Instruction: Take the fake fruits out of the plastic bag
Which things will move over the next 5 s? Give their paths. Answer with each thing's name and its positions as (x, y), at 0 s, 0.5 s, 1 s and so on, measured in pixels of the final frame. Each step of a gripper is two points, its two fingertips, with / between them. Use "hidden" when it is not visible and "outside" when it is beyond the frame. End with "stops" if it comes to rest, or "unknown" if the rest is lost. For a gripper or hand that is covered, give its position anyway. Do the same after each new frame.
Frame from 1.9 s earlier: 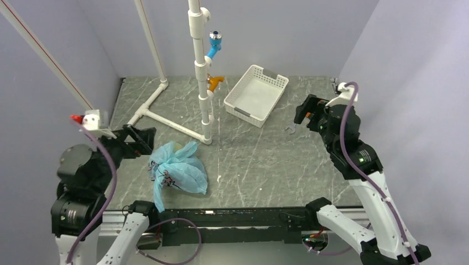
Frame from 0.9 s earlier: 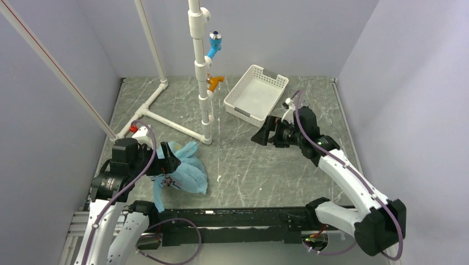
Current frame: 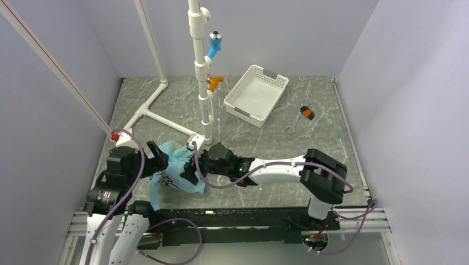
light blue plastic bag: (177, 171) (181, 172) (189, 175) (194, 176) (196, 177) (196, 174) (196, 173) (204, 170) stops
robot's left gripper: (146, 163)/(167, 156) (155, 165)/(175, 160) (168, 161)/(186, 160) (184, 164)/(186, 164) (185, 164)/(185, 164) (182, 163)/(182, 163) stops
robot's right gripper: (180, 175)/(188, 162) (192, 170)/(192, 170) (207, 175)/(207, 174) (202, 172)/(207, 163) (188, 178)/(194, 166) (200, 169)/(201, 169) (208, 166)/(208, 166) (233, 155)/(233, 155) (215, 160)/(227, 148) (191, 176)/(202, 158) (196, 165)/(197, 163)

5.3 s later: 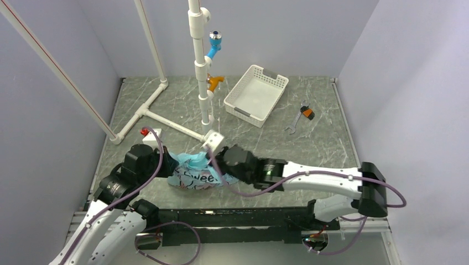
light blue plastic bag: (202, 171) (210, 164) (210, 165) (210, 165) (210, 165) (209, 165) (199, 166) (189, 168) stops
robot's left gripper: (177, 162)/(177, 162) (177, 162)/(177, 162) (173, 162)/(181, 163) (169, 151)/(188, 160) (190, 146)/(202, 166) (192, 150)/(200, 161) (173, 142)/(173, 142) (167, 141)/(167, 141) stops
robot's right gripper: (207, 156)/(208, 155) (231, 140)/(231, 140) (228, 143)/(228, 143) (225, 140)/(225, 140) (226, 143)/(226, 143) (227, 142)/(227, 142) (222, 158)/(223, 157) (217, 163)/(229, 154) (203, 152)/(217, 138) (197, 133)/(217, 132) (214, 133)/(215, 133)

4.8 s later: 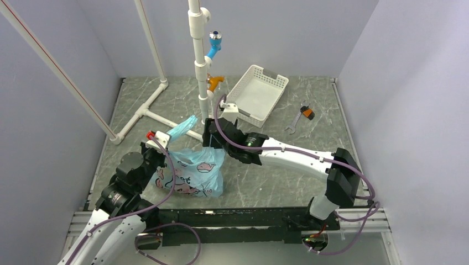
light blue plastic bag: (189, 169) (192, 168) (189, 168) (188, 170) (188, 170) (188, 169) (188, 163) (198, 147) (209, 161) (210, 168) (207, 173)
robot's left gripper: (165, 140)/(165, 140) (167, 139)/(176, 144) (169, 136)/(189, 147) (179, 132)/(197, 145) (192, 145)/(204, 162) (187, 148)/(198, 161) (166, 121)/(166, 121) (157, 91)/(157, 91) (179, 141)/(179, 141) (180, 158)/(180, 158) (175, 164)/(175, 164)
robot's right gripper: (204, 135)/(220, 135) (210, 137)/(210, 136) (205, 138)/(205, 138) (204, 140)/(204, 140) (203, 142)/(203, 142) (203, 140)/(203, 140) (213, 131)/(213, 131) (259, 89)/(259, 89) (250, 148)/(256, 146) (236, 147)/(252, 134) (196, 171)/(206, 150)

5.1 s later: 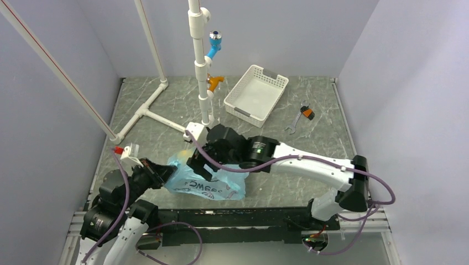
light blue plastic bag: (206, 174) (206, 178) (206, 178) (206, 178) (207, 178) (210, 175) (217, 172) (218, 168) (221, 163) (221, 159) (224, 156)
robot's left gripper: (175, 166)/(175, 166) (176, 172)/(176, 172) (175, 179)/(178, 179) (164, 155)/(183, 159) (181, 161)/(197, 168) (180, 164)/(196, 170) (191, 176)/(205, 182) (198, 171)/(207, 174) (205, 155)/(205, 155) (199, 155)/(199, 155) (195, 157)/(195, 157)
robot's right gripper: (195, 172)/(205, 151) (214, 181)/(224, 162) (217, 162)/(217, 162) (203, 181)/(215, 161) (207, 213)/(217, 189) (202, 210)/(219, 190) (225, 188)/(227, 187) (238, 169)/(239, 169) (241, 166)/(242, 166) (261, 135)/(261, 135) (251, 112)/(253, 112)

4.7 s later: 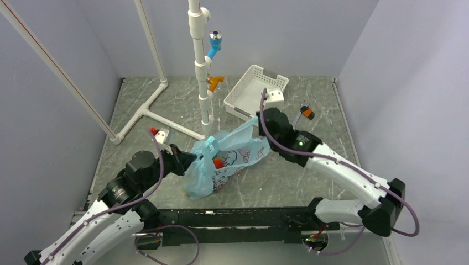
light blue plastic bag: (224, 156) (223, 155) (222, 155) (220, 156) (219, 158) (218, 158) (213, 168) (206, 170) (204, 176) stops
red fake fruit: (217, 164) (215, 164) (215, 165) (215, 165) (214, 166) (214, 167) (209, 168) (204, 170) hidden hidden (202, 173)
robot's left gripper: (195, 155)/(195, 155) (193, 157)/(193, 157) (192, 155)/(192, 155) (192, 152)/(192, 152) (191, 146)/(191, 146) (184, 140)/(184, 140) (180, 145)/(180, 145) (178, 147)/(178, 147) (178, 159)/(180, 160) (173, 179)/(187, 180) (181, 194)/(181, 194)
robot's right gripper: (263, 117)/(263, 117) (243, 125)/(263, 118) (230, 140)/(246, 122) (192, 149)/(211, 139) (197, 178)/(198, 176) (190, 216)/(193, 200) (198, 225)/(198, 197) (199, 198)/(203, 182) (197, 178)/(201, 172) (191, 182)/(195, 176) (207, 154)/(216, 149)

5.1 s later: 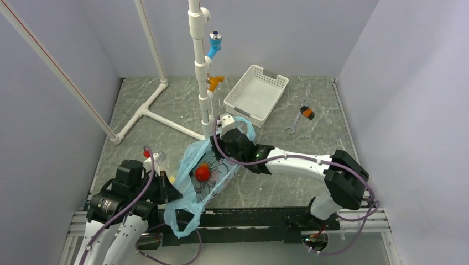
red fake fruit: (202, 173) (204, 173) (204, 173) (204, 174) (203, 176) (201, 177) (201, 176) (207, 172) (205, 174) (201, 159) (223, 122)
robot's right gripper: (212, 148)/(222, 142) (206, 183)/(216, 170) (216, 193)/(224, 183) (200, 180)/(213, 165) (196, 179)/(207, 166) (198, 178)/(204, 170) (199, 173)/(203, 168) (211, 170)/(214, 166) (213, 174)/(215, 171) (209, 158)/(211, 155) (222, 119)/(225, 116)

